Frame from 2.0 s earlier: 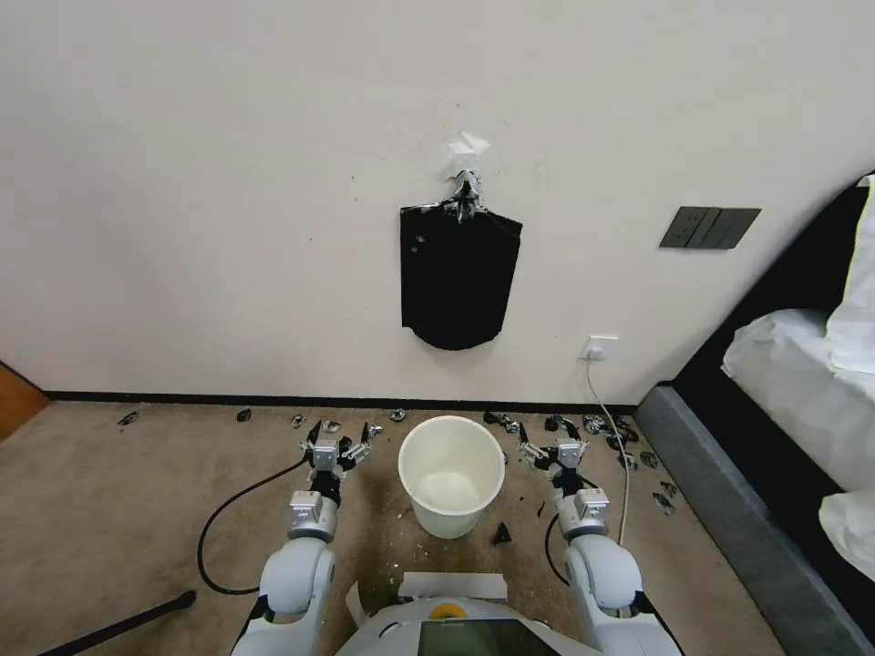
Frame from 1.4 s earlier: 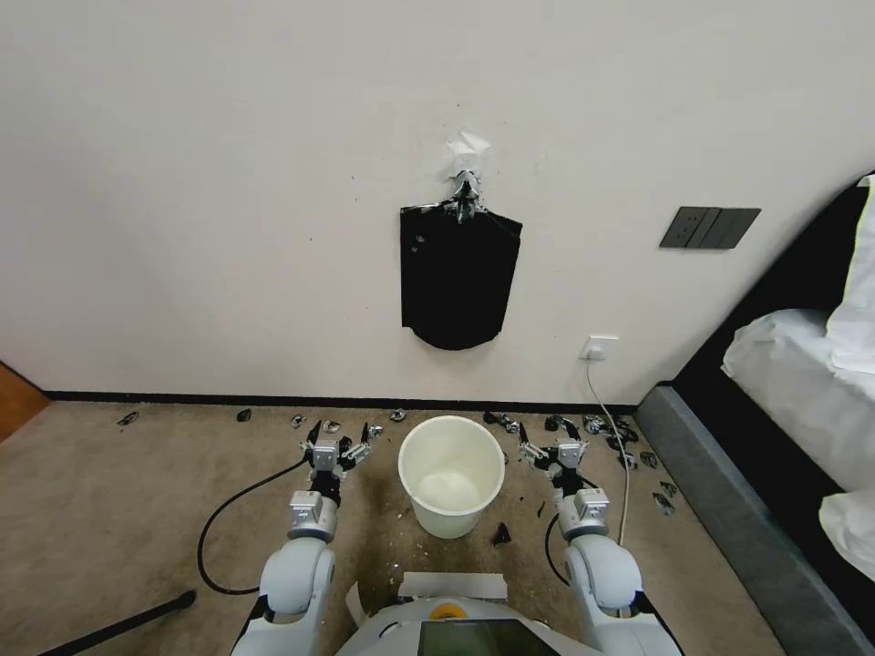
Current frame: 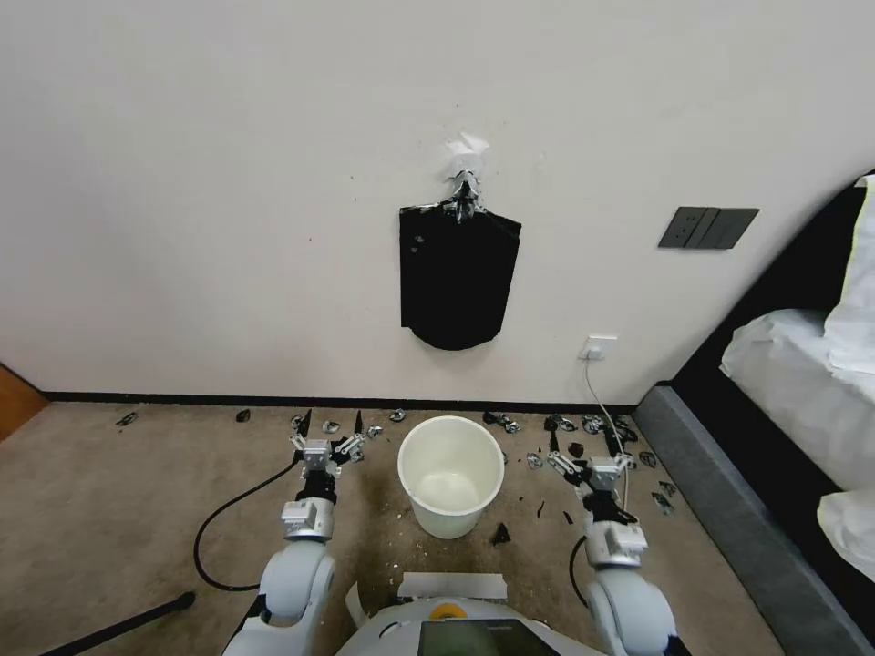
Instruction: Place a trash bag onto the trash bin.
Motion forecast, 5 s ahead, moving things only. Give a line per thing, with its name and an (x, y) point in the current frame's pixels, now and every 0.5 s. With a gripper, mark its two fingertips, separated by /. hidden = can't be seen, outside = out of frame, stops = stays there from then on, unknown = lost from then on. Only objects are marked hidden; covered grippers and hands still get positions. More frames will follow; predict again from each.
robot's left gripper: (312, 413)/(360, 413) (331, 421)/(378, 424) (329, 432)/(377, 435) (317, 436)/(366, 437) (306, 437)/(357, 437) stops
robot's right gripper: (601, 428)/(550, 427) (595, 434)/(544, 433) (560, 381)/(518, 382) (495, 277)/(466, 263) (465, 243)/(449, 213) (471, 216)/(456, 184) (477, 220)/(461, 191) (474, 211)/(456, 183) (468, 207)/(450, 180) (462, 198)/(448, 172) (460, 189)/(455, 180)

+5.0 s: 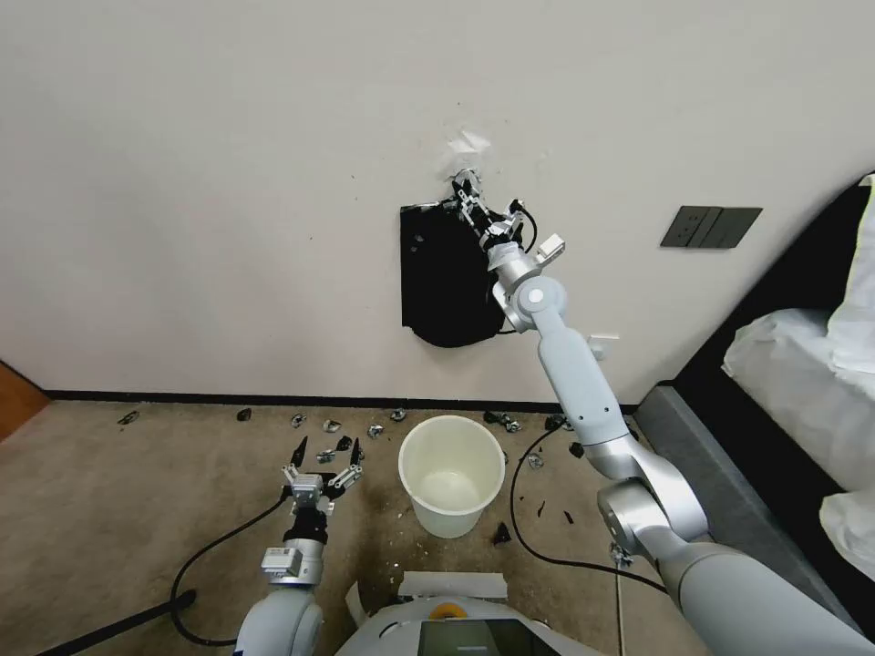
robot's left gripper: (308, 440)/(357, 440) (307, 442)/(356, 442) (306, 442)/(356, 441) (305, 441)/(354, 441) (311, 441)/(359, 440) (316, 437)/(365, 437) (321, 431)/(370, 432) (328, 428)/(377, 430) stops
robot's right gripper: (460, 189)/(455, 180) (457, 185)/(457, 185) (458, 194)/(457, 192) (457, 192)/(456, 192) (445, 246)/(445, 246) (445, 297)/(444, 297) (439, 337)/(439, 337) (442, 357)/(442, 357) (440, 371)/(440, 371) (440, 381)/(440, 381) (466, 389)/(455, 391)

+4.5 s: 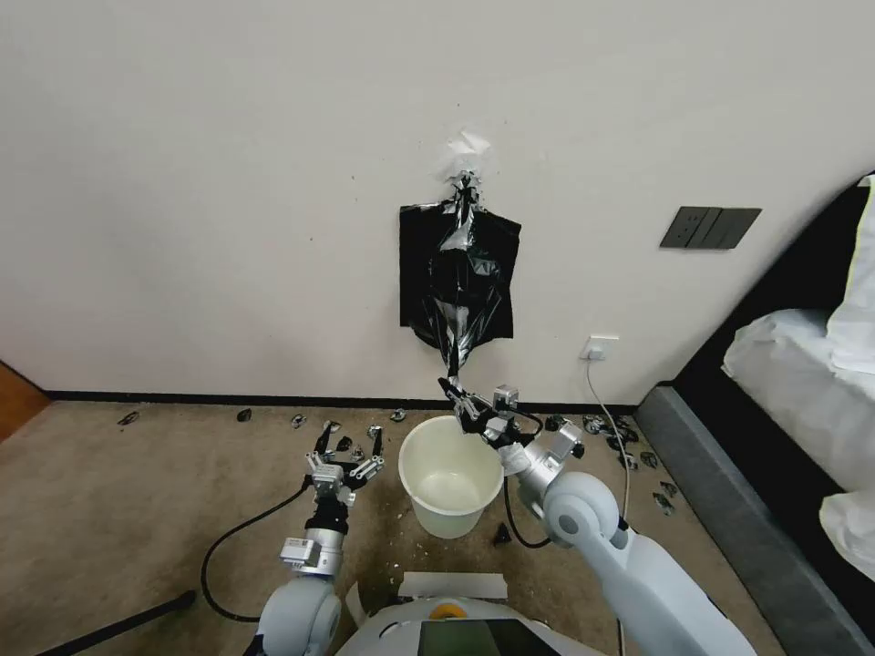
robot's left gripper: (332, 428)/(380, 431) (334, 427)/(382, 430) (335, 427)/(383, 430) (335, 428)/(384, 430) (325, 428)/(373, 429) (326, 426)/(375, 426) (324, 417)/(374, 417) (329, 354)/(379, 363) (404, 252)/(446, 284) (444, 257)/(476, 299) (450, 265)/(469, 292)
robot's right gripper: (440, 381)/(440, 381) (466, 389)/(455, 391) (530, 347)/(490, 368) (478, 291)/(441, 335) (457, 281)/(432, 318) (465, 306)/(456, 318) (471, 303)/(471, 303) (492, 258)/(492, 258) (488, 264)/(487, 264) (491, 257)/(491, 257) (489, 254)/(489, 254)

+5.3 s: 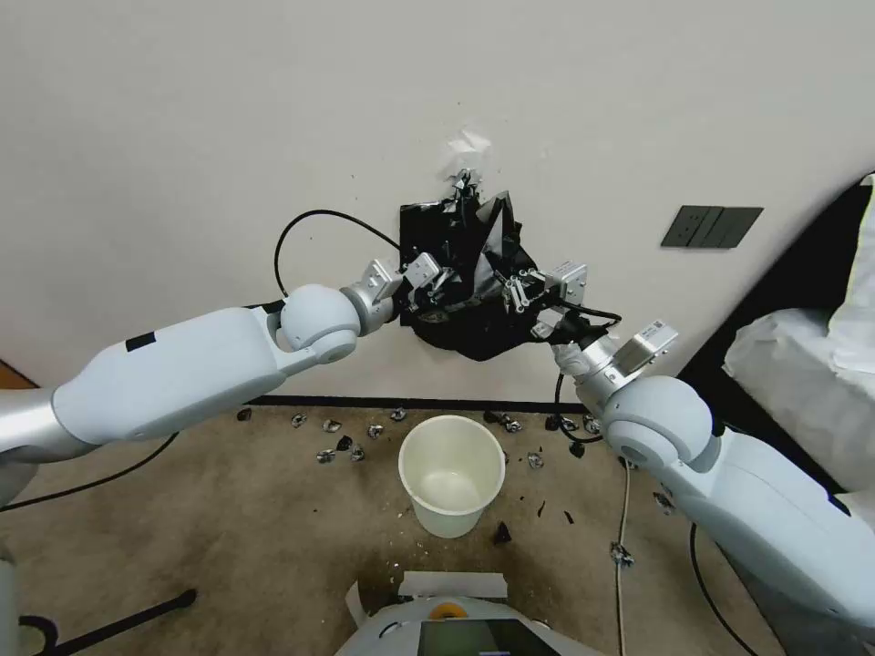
black trash bag: (479, 284) (466, 284) (455, 288) (452, 319) (453, 381) (466, 411) (466, 434) (459, 450) (456, 462) (455, 474) (456, 485)
robot's left gripper: (444, 271)/(453, 282) (435, 267)/(435, 267) (418, 302)/(419, 302) (418, 330)/(418, 330) (433, 337)/(433, 337) (452, 364)/(453, 364) (432, 400)/(432, 400) (424, 437)/(424, 437) (418, 467)/(419, 467) (416, 493)/(416, 493) (407, 504)/(407, 504)
robot's right gripper: (488, 254)/(488, 254) (495, 271)/(495, 271) (488, 311)/(488, 311) (491, 337)/(490, 337) (503, 364)/(503, 364) (524, 362)/(524, 362) (504, 399)/(504, 399) (502, 436)/(502, 436) (509, 475)/(509, 475) (509, 499)/(509, 499) (504, 502)/(504, 502)

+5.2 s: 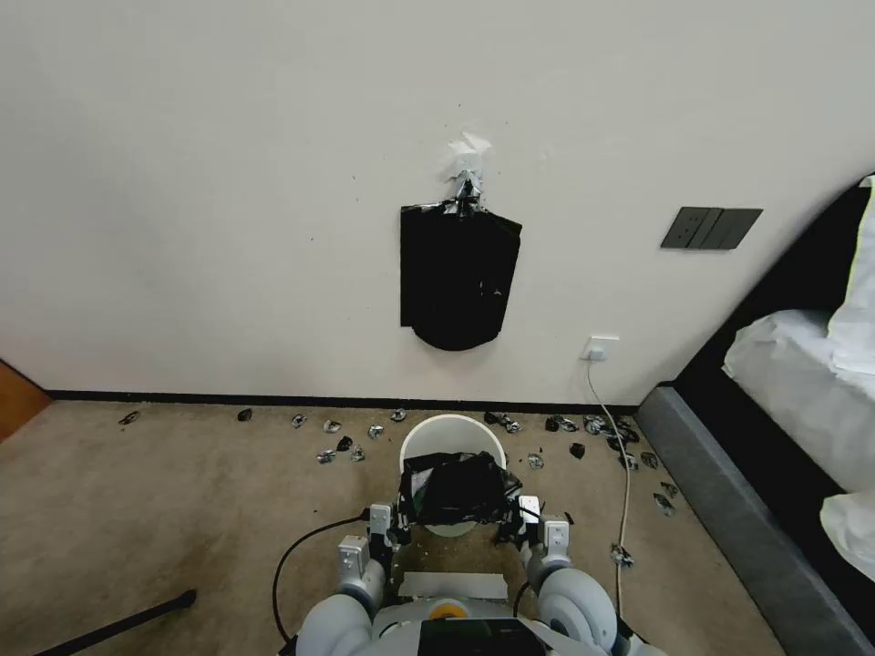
black trash bag: (457, 489) (455, 488) (454, 487) (456, 485) (457, 484) (457, 485) (457, 485) (453, 487) (449, 488) (450, 462) (447, 463)
white trash bin: (453, 474) (453, 474) (453, 474) (453, 474) (453, 474) (453, 474) (453, 474) (449, 474) (447, 473) (458, 454) (462, 458)
robot's left gripper: (407, 500)/(407, 500) (400, 499)/(406, 499) (388, 496)/(416, 499) (379, 496)/(420, 509) (356, 486)/(403, 503) (322, 458)/(373, 468) (305, 465)/(357, 474) (307, 469)/(360, 475) (307, 466)/(360, 471) (310, 459)/(363, 463) (313, 454)/(365, 458)
robot's right gripper: (503, 502)/(503, 502) (508, 504)/(502, 504) (524, 511)/(493, 510) (537, 518)/(493, 517) (545, 478)/(498, 482) (509, 410)/(478, 423) (483, 413)/(460, 430) (463, 422)/(449, 434) (461, 428)/(459, 430) (486, 417)/(485, 417) (517, 416)/(515, 416)

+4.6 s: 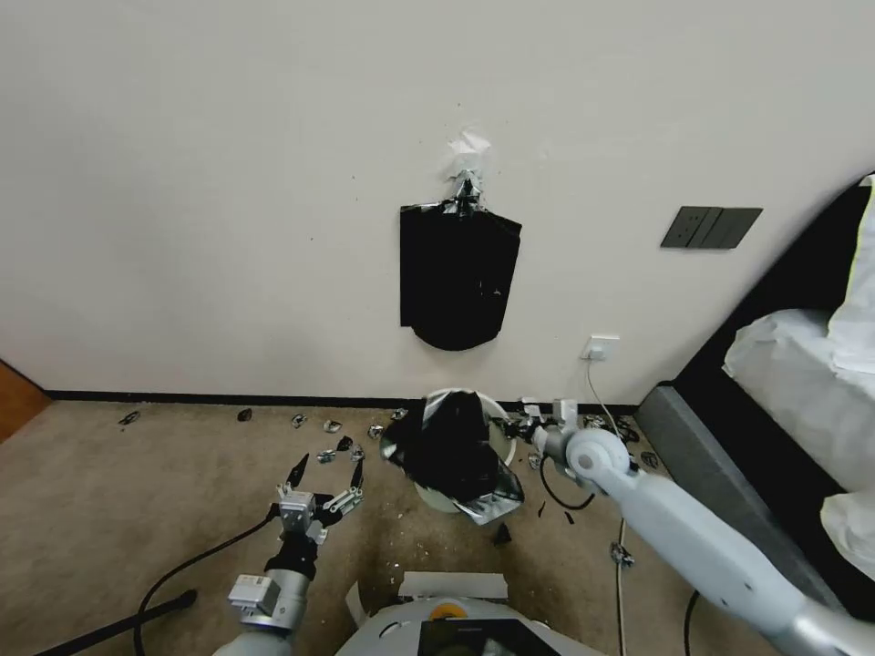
black trash bag: (450, 455) (446, 465) (442, 476) (439, 484) (439, 484) (439, 484) (439, 484) (440, 484) (441, 483) (442, 479) (439, 471)
white trash bin: (461, 450) (462, 460) (463, 470) (463, 478) stops
robot's left gripper: (309, 458)/(361, 461) (313, 452)/(364, 457) (313, 447)/(364, 453) (316, 452)/(367, 458) (327, 462)/(378, 465) (352, 478)/(399, 476) (369, 478)/(414, 476) (390, 482)/(433, 478) (408, 478)/(437, 473) (417, 476)/(433, 472) (415, 476)/(417, 476)
robot's right gripper: (493, 416)/(492, 416) (521, 428)/(519, 427) (515, 468)/(514, 467) (515, 471)/(503, 466) (519, 408)/(483, 411) (481, 427)/(446, 436) (467, 433)/(450, 438) (461, 434)/(461, 434) (467, 433)/(467, 433) stops

